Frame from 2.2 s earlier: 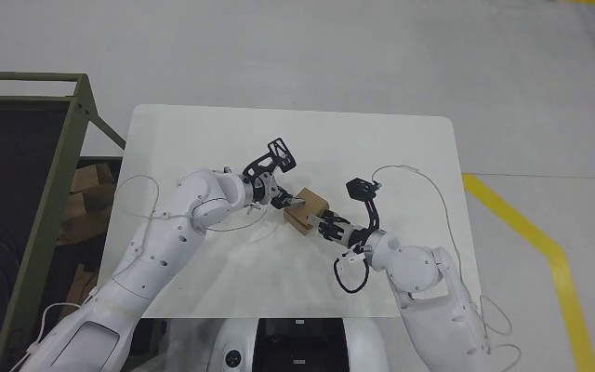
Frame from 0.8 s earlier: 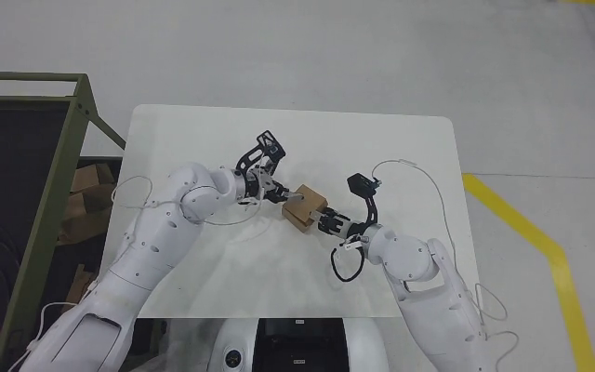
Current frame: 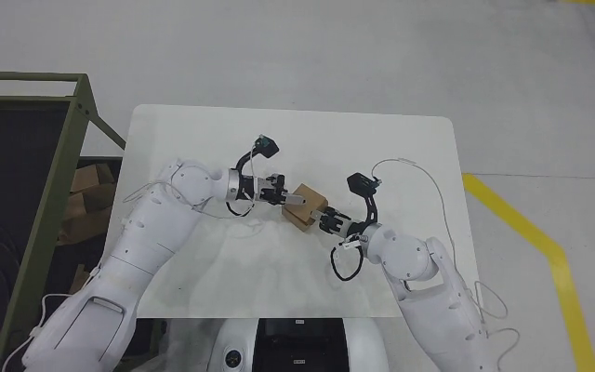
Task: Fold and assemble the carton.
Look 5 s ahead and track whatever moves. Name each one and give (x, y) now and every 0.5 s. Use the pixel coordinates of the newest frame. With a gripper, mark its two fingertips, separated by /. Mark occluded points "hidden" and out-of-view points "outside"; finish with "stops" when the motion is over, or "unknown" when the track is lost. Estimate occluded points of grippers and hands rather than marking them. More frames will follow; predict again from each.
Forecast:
robot's left gripper: (282, 185)/(304, 202) (289, 191)/(308, 202) (292, 192)/(310, 203) (290, 193)/(310, 203) (290, 196)/(309, 205) (295, 199)/(311, 206) (295, 200)/(311, 207) stops
robot's right gripper: (309, 212)/(320, 215) (309, 212)/(320, 216) (315, 210)/(327, 214) (321, 209)/(334, 212) (314, 211)/(330, 212) (312, 214)/(328, 216) (316, 209)/(332, 211) (312, 215)/(328, 216) (311, 215)/(326, 216) (315, 213)/(323, 214) (318, 213)/(319, 213)

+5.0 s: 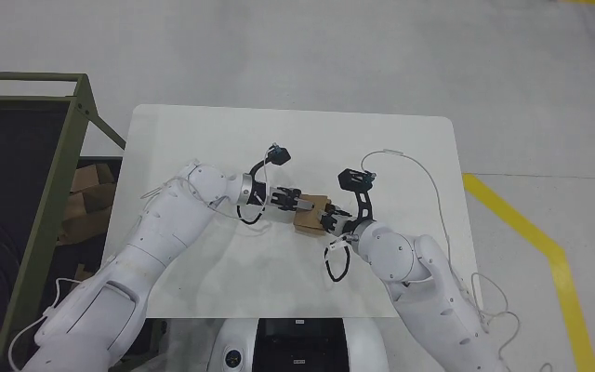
robot's right gripper: (318, 213)/(319, 213) (319, 212)/(320, 212) (313, 210)/(333, 214) (320, 206)/(341, 211) (311, 212)/(331, 215) (309, 213)/(329, 216) (321, 208)/(340, 213) (311, 213)/(330, 217) (310, 213)/(328, 216) (310, 214)/(328, 218) (318, 212)/(335, 217)

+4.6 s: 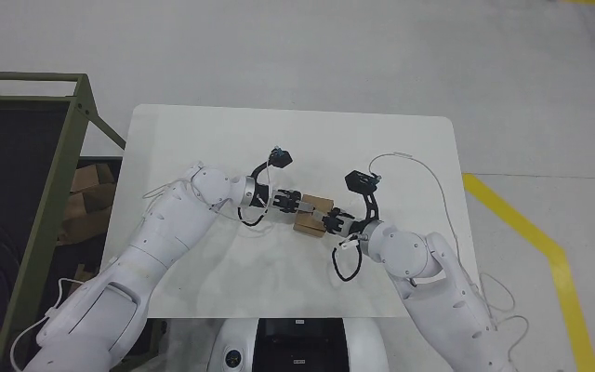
robot's left gripper: (299, 202)/(314, 209) (299, 203)/(314, 209) (298, 203)/(314, 210) (298, 203)/(314, 210) (298, 203)/(314, 210) (298, 203)/(314, 210) (288, 183)/(306, 192) (281, 177)/(301, 191) stops
robot's right gripper: (311, 213)/(329, 217) (320, 213)/(337, 218) (320, 214)/(336, 219) (322, 216)/(338, 220) (323, 217)/(339, 221) (326, 212)/(342, 215) (317, 215)/(347, 209) (314, 218)/(353, 209) (326, 235)/(349, 197) (327, 234)/(350, 197) (337, 243)/(355, 197)

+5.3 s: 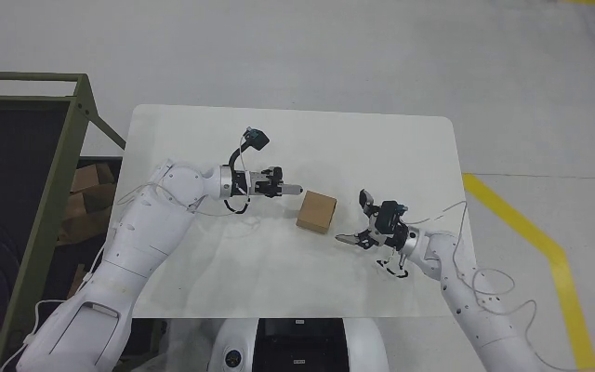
brown cardboard carton: (317, 212) (317, 212) (317, 212) (317, 212) (317, 212) (316, 212) (315, 211) (314, 210) (313, 208) (311, 206) (309, 203)
robot's left gripper: (281, 177)/(301, 191) (281, 177)/(301, 191) (284, 187)/(304, 204) (290, 193)/(309, 210) (296, 197)/(314, 213) (299, 199)/(317, 216) (301, 200)/(319, 218) (301, 200)/(319, 219) (301, 199)/(319, 217) (295, 192)/(312, 208) (296, 187)/(315, 202)
robot's right gripper: (336, 240)/(355, 194) (331, 240)/(351, 194) (327, 243)/(342, 194) (322, 238)/(336, 190) (316, 237)/(330, 189) (311, 237)/(324, 190) (309, 238)/(322, 190) (308, 234)/(320, 190) (307, 229)/(318, 192) (309, 227)/(321, 191) (308, 229)/(324, 183)

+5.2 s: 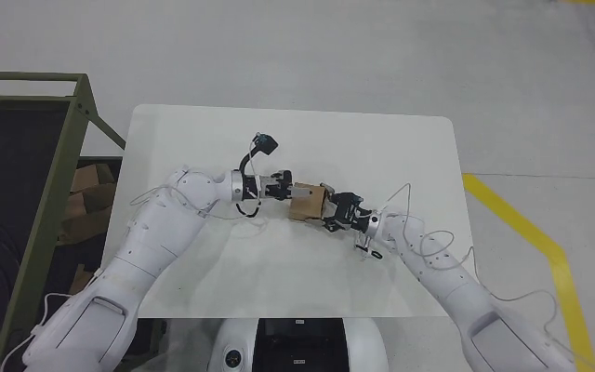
brown cardboard carton: (308, 202) (312, 205) (316, 208) (319, 209) (321, 204) (322, 198) (322, 192) (323, 190) stops
robot's left gripper: (290, 180)/(310, 194) (285, 181)/(305, 193) (293, 196)/(310, 208) (304, 199)/(321, 213) (289, 187)/(305, 198) (283, 186)/(298, 197) (280, 179)/(297, 187) stops
robot's right gripper: (305, 222)/(319, 186) (304, 224)/(321, 183) (318, 233)/(340, 188) (323, 242)/(356, 201) (320, 230)/(354, 192) (331, 206)/(371, 175) (321, 221)/(356, 188) (306, 213)/(347, 184) (301, 207)/(343, 180) (300, 204)/(341, 178) (302, 200)/(340, 176)

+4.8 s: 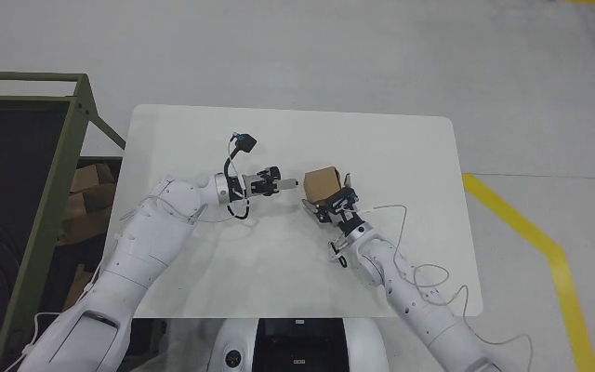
brown cardboard carton: (324, 187) (322, 183) (324, 180) (328, 176) (332, 172) (334, 156) (350, 146) (370, 145) (377, 134) (379, 131) (375, 137)
robot's left gripper: (279, 176)/(296, 184) (280, 176)/(297, 183) (279, 175)/(296, 182) (271, 162)/(285, 168) (264, 157)/(277, 163) (261, 151)/(273, 158) (250, 142)/(256, 154) stops
robot's right gripper: (301, 202)/(342, 176) (304, 196)/(335, 176) (305, 194)/(336, 173) (311, 189)/(343, 166) (315, 190)/(346, 163) (314, 176)/(350, 145) (322, 169)/(368, 128) (335, 174)/(395, 131) (338, 162)/(405, 116) (338, 166)/(411, 108) (359, 184)/(404, 110)

